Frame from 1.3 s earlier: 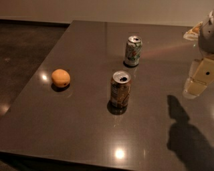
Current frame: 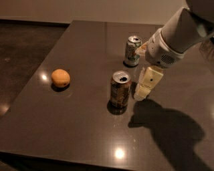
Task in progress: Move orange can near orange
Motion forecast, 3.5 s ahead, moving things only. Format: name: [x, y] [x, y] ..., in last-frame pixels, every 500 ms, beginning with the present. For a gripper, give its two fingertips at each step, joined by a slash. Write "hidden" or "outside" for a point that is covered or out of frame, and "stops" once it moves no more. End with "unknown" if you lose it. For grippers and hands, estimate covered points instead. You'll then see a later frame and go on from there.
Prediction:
orange-brown soda can: [120, 89] [120, 89] [120, 90] [115, 88] [99, 80] [86, 74] [81, 73] [81, 74]
robot gripper: [137, 99]/[136, 52] [123, 102]/[119, 61] [114, 100]/[110, 70] [105, 93]/[103, 74] [88, 83]/[87, 66] [74, 76]/[74, 60] [70, 75]/[70, 60] [70, 76]/[70, 62]

